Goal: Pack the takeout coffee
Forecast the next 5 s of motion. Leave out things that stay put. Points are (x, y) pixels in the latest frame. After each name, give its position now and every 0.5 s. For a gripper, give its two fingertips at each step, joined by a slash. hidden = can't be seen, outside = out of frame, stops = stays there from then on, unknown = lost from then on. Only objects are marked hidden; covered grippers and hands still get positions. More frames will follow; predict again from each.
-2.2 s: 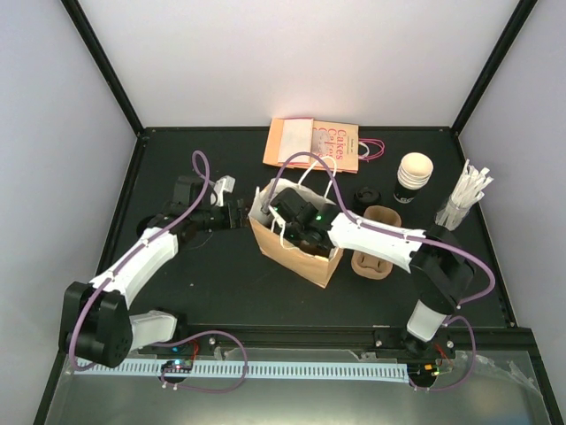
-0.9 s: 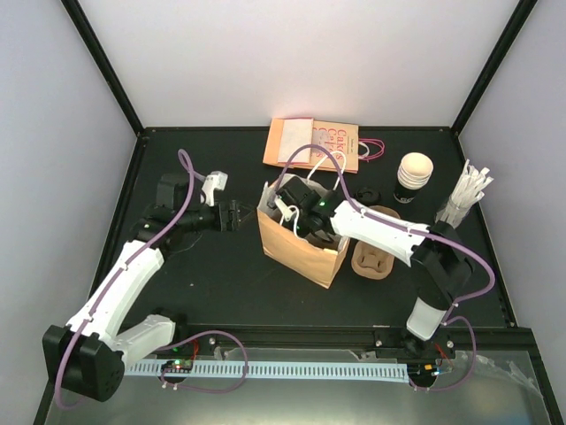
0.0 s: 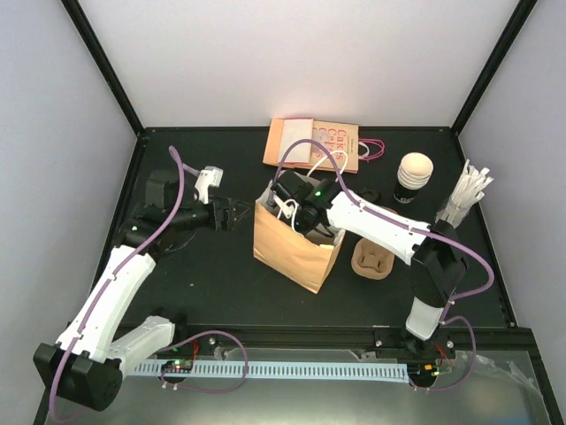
brown paper bag with white handles: (297, 234) (296, 232) (296, 238) (296, 238) (297, 237) (298, 236) (296, 235) (285, 227) (261, 211) (238, 197) (235, 193)
robot's left gripper: (234, 203)/(253, 208) (230, 202)/(249, 207) (228, 200)/(248, 206) (228, 201)/(248, 208) (241, 203)/(263, 211) (244, 193)/(268, 203) (259, 192)/(279, 201) (240, 182)/(240, 182) (194, 157)/(197, 157) (202, 156)/(202, 156) (197, 153)/(199, 153)
robot's right gripper: (280, 240)/(305, 218) (278, 229)/(305, 205) (278, 219)/(306, 195) (276, 221)/(304, 196) (278, 200)/(308, 176) (327, 178)/(368, 164) (346, 186)/(388, 178) (354, 189)/(394, 184) (357, 194)/(395, 190) stops

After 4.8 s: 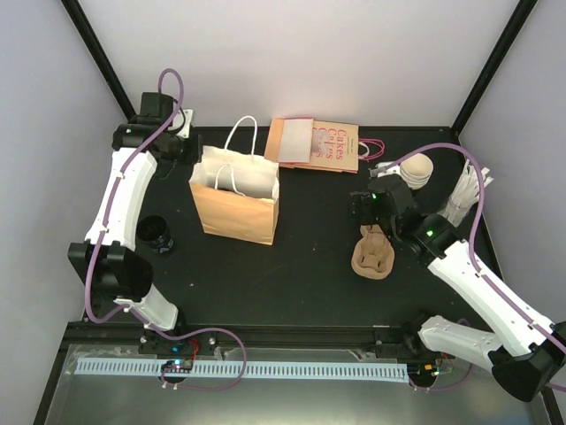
robot's left gripper: (199, 154)/(199, 154) (191, 153)/(208, 152) (165, 141)/(197, 141) (188, 191)/(216, 202) (207, 230)/(227, 243) (213, 234)/(233, 248) stops
robot's right gripper: (355, 195)/(392, 192) (352, 196)/(389, 193) (343, 192)/(381, 188) (346, 181)/(383, 180) (384, 165)/(409, 170) (408, 155)/(420, 158) (401, 160)/(412, 163) (398, 166)/(403, 166) stops

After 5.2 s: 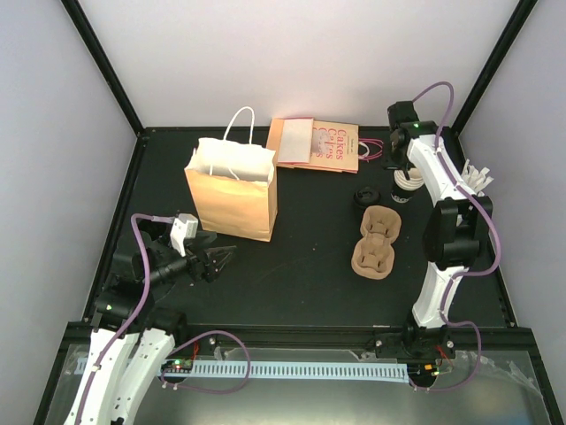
stack of paper cups: (407, 180) (406, 182) (410, 187) (414, 188) (419, 193) stops
black paper cup with white interior: (408, 175) (407, 177) (408, 176) (407, 170) (406, 167) (406, 164) hidden hidden (304, 251) stops
robot's right gripper: (400, 165)/(400, 165) (400, 166)/(400, 166) (400, 170)/(400, 170) (408, 169)/(408, 169) (405, 167)/(406, 167) (409, 154)/(409, 154) (339, 192)/(339, 192) (306, 246)/(307, 246) (295, 252)/(299, 248) (293, 252)/(305, 237) (318, 215)/(349, 201)

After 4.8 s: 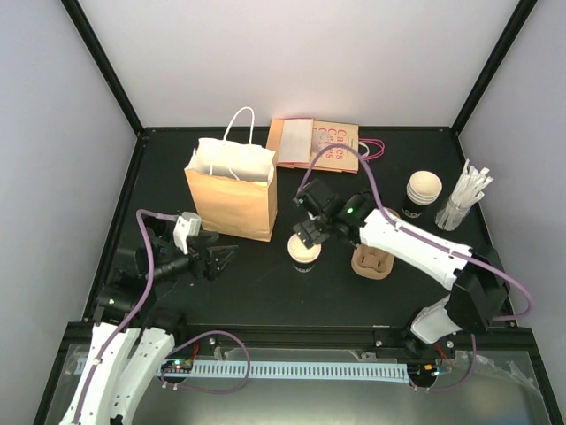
black cup lid: (367, 196) hidden (367, 196) (367, 196) (367, 196) (367, 196) (367, 196) (367, 194) (368, 193) (363, 198) (335, 223)
robot's right gripper: (303, 231)/(332, 211) (334, 196)/(367, 189) (336, 193)/(369, 187) (343, 192)/(375, 189) (351, 193)/(382, 191) (353, 194)/(383, 193) (354, 197)/(380, 195) (355, 194)/(379, 192) (358, 188)/(381, 187) (347, 188)/(371, 185) (320, 221)/(344, 213)

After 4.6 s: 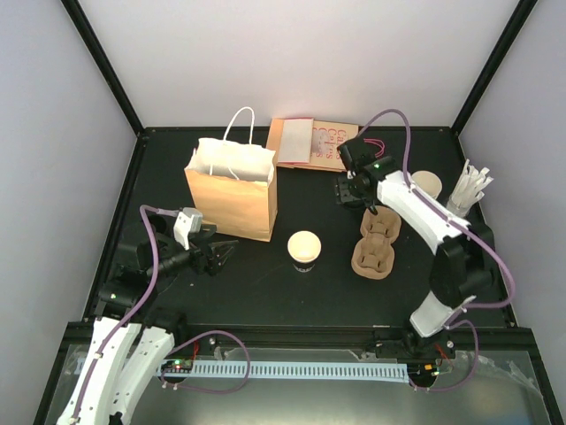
black cup lid: (361, 200) (326, 231) (305, 248) stops
robot's left gripper: (216, 227)/(238, 244) (223, 229)/(243, 242) (245, 239)/(261, 246) (249, 238)/(265, 242) (249, 239)/(266, 242) (252, 241)/(268, 244) (249, 241)/(267, 243) (241, 236)/(260, 239) (247, 242)/(264, 244) (258, 243)/(271, 245) (260, 242)/(273, 243)
robot's right gripper: (341, 193)/(366, 189) (315, 229)/(338, 220) (298, 252)/(318, 238) (295, 250)/(314, 235) (293, 248)/(314, 232) (291, 251)/(314, 233) (289, 248)/(317, 228) (296, 232)/(328, 215) (296, 240)/(325, 223) (288, 250)/(317, 232) (290, 252)/(317, 236)

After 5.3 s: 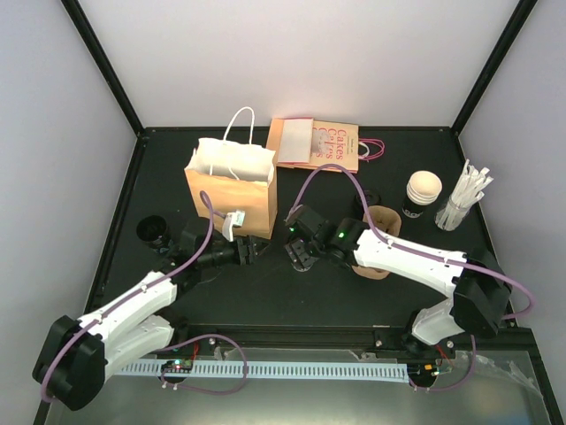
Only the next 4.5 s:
black paper cup with white interior: (302, 251) (300, 252) (293, 268) (290, 274) (288, 276) stops
black cup lid: (302, 245) (300, 247) (293, 264) (290, 269) (288, 272) stops
robot's left gripper: (261, 242)/(274, 244) (263, 242)/(275, 243) (263, 245)/(275, 246) (264, 253)/(273, 253) (266, 261)/(273, 261) (267, 270)/(273, 270) (263, 271)/(271, 270) (259, 269)/(265, 267) (262, 271)/(267, 270) (265, 272)/(269, 271)
robot's right gripper: (291, 252)/(315, 237) (290, 255)/(311, 239) (287, 274)/(303, 254) (282, 282)/(296, 261) stops

